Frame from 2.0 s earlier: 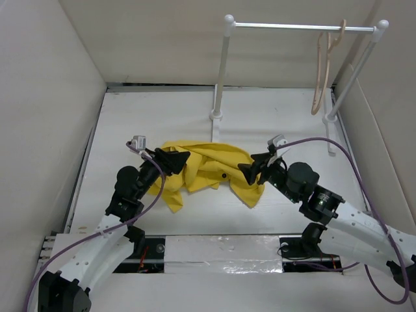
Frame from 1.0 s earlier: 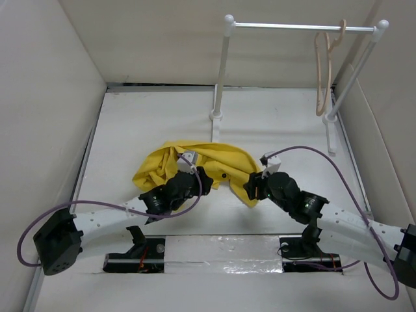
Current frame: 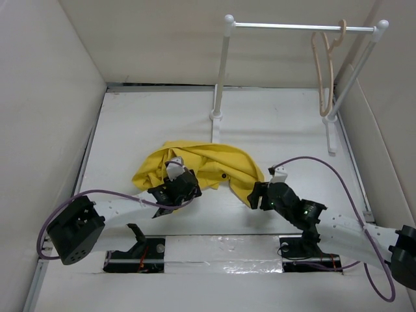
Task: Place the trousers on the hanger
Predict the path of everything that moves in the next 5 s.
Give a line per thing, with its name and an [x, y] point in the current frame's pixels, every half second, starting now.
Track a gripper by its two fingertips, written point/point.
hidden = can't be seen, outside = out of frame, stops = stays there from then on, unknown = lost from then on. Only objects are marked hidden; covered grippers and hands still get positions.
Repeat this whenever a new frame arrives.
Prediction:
yellow trousers: [199, 169] [201, 167] [214, 157] [226, 165] [226, 165] [226, 165] [230, 163] [236, 160] [235, 160] [231, 159] [218, 156]
robot's left gripper: [184, 190]/[198, 187] [192, 187]/[194, 186] [246, 193]/[248, 194] [292, 233]/[301, 246] [226, 174]/[238, 174] [176, 190]/[184, 184] [165, 194]/[176, 186] [170, 200]/[183, 194] [178, 209]/[192, 203] [157, 165]/[159, 164] [124, 111]/[125, 109]
robot's right gripper: [248, 197]/[262, 195] [256, 190]/[256, 190] [275, 122]/[275, 122] [295, 108]/[307, 109] [249, 151]/[249, 151] [192, 191]/[198, 182] [193, 187]/[193, 187] [224, 174]/[224, 174] [225, 175]/[225, 175] [219, 181]/[219, 181] [207, 207]/[207, 207]

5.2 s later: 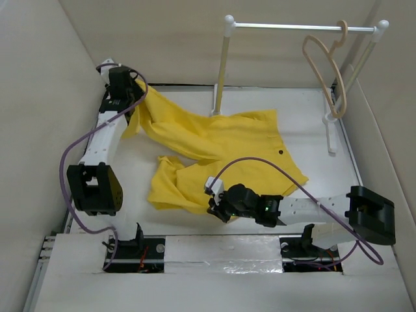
yellow trousers: [213, 155] [212, 157] [212, 157] [212, 158] [215, 160] [233, 161] [247, 161] [247, 161] [248, 161] [248, 161] [240, 157]
robot's left gripper: [131, 95]/[139, 90] [155, 125]/[165, 120] [202, 161]/[205, 160] [194, 158]/[202, 158] [184, 158]/[197, 158] [176, 156]/[190, 153] [173, 166]/[179, 164] [178, 157]/[188, 155] [178, 157]/[180, 157] [152, 126]/[155, 125] [131, 105]/[133, 103]
robot's right gripper: [207, 210]/[207, 210] [233, 168]/[233, 168] [284, 145]/[302, 149] [272, 145]/[285, 148] [289, 151]/[289, 151] [330, 144]/[339, 151] [285, 149]/[285, 149] [251, 162]/[252, 162] [250, 160]/[252, 159] [250, 157]/[252, 155] [245, 156]/[248, 155]

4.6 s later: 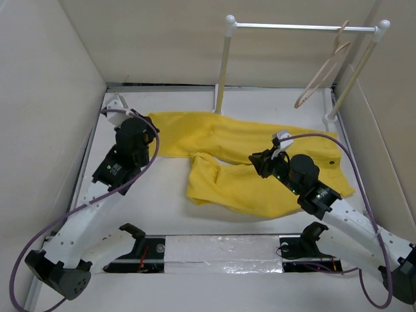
yellow trousers: [246, 161] [239, 157] [235, 157] [235, 157] [235, 157] [236, 157] [237, 157] [237, 157] [237, 157] [236, 156] [233, 157]
robot's left gripper: [147, 119]/[149, 118] [129, 101]/[131, 99] [103, 108]/[118, 97] [141, 95]/[156, 86] [141, 110]/[156, 103] [160, 117]/[166, 114] [200, 123]/[207, 123] [207, 196]/[216, 195] [205, 200]/[215, 197] [202, 189]/[204, 188] [114, 141]/[115, 139]
robot's right gripper: [249, 156]/[251, 154] [245, 157]/[247, 155] [229, 165]/[229, 165] [181, 194]/[192, 176] [193, 187]/[193, 187] [264, 141]/[264, 141] [267, 165]/[272, 165] [275, 158]/[275, 158] [273, 161]/[273, 161] [270, 163]/[271, 163] [262, 169]/[269, 167]

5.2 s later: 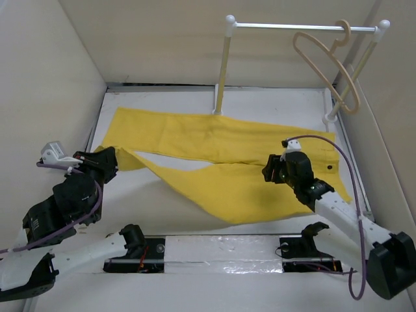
yellow trousers: [230, 160] [217, 154] [214, 152] [213, 150] [217, 152] [225, 160] [225, 165] [221, 153] [221, 148] [222, 145] [224, 141]
beige hanger: [330, 66] [330, 68] [328, 66] [328, 66] [328, 67] [328, 68] [328, 68] [328, 67] [328, 68] [327, 66] [318, 63]
robot's left gripper: [111, 148]/[113, 146] [110, 152]/[112, 151] [112, 156]/[114, 155] [110, 157]/[112, 156] [100, 159]/[102, 158] [98, 150]/[99, 149] [132, 137]/[135, 136] [84, 132]/[86, 130] [88, 127]/[90, 124] [88, 115]/[90, 113] [96, 108]/[97, 106]
robot's right gripper: [263, 170]/[274, 169] [260, 151]/[269, 153] [272, 135]/[285, 139] [316, 164]/[324, 174] [327, 162]/[327, 162] [357, 165]/[357, 165] [344, 163]/[344, 163] [343, 160]/[343, 160] [342, 145]/[342, 145] [334, 133]/[334, 133] [331, 124]/[331, 124]

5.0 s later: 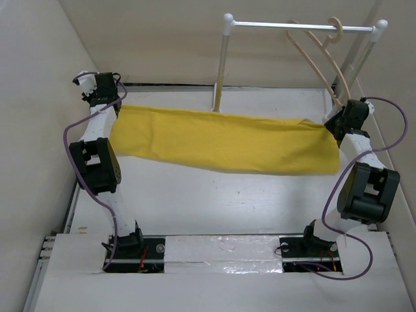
yellow trousers: [224, 140] [224, 142] [224, 142] [224, 142] [224, 142] [225, 143] [225, 148] [222, 158] [216, 164] [214, 164] [204, 164]
beige hanger: [320, 63] [303, 62] [307, 66] [303, 67] [305, 67] [302, 65] [303, 64] [301, 66] [304, 66] stops
robot's left gripper: [96, 108]/[97, 106] [97, 111]/[106, 103] [107, 140]/[119, 128] [118, 153]/[129, 140] [124, 149]/[127, 146] [124, 149]/[125, 147] [122, 154]/[124, 153] [114, 170]/[115, 168] [125, 150]/[129, 146] [206, 150]/[208, 149] [206, 174]/[208, 173]
robot's right gripper: [331, 124]/[331, 124] [320, 113]/[330, 122] [296, 135]/[309, 143] [285, 144]/[298, 148] [289, 156]/[302, 162] [307, 168]/[318, 179] [311, 169]/[311, 169] [319, 177]/[319, 177] [319, 179]/[328, 195] [328, 180]/[328, 181] [284, 156]/[284, 156]

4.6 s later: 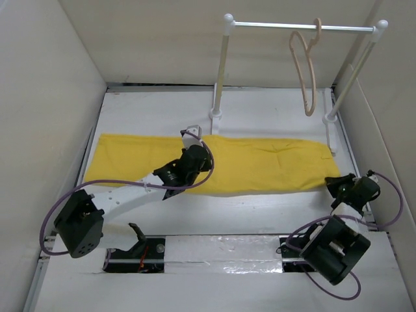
yellow trousers: [213, 164] [201, 164] [203, 164] [229, 166] [213, 171] [198, 175] stops
robot's left gripper: [208, 155]/[210, 155] [206, 177]/[208, 177] [223, 183]/[225, 183] [253, 191]/[264, 193] [159, 123]/[172, 116] [124, 120]/[138, 112] [162, 152]/[176, 146] [177, 166]/[188, 159] [166, 167]/[176, 159] [202, 159]/[204, 158] [235, 176]/[237, 176]
robot's right gripper: [326, 177]/[326, 177] [277, 153]/[277, 153] [282, 141]/[282, 141] [276, 123]/[276, 123] [216, 117]/[216, 117] [131, 155]/[147, 146] [200, 171]/[200, 171] [231, 199]/[231, 199] [235, 218]/[235, 218] [245, 182]/[245, 182] [311, 103]/[336, 104]

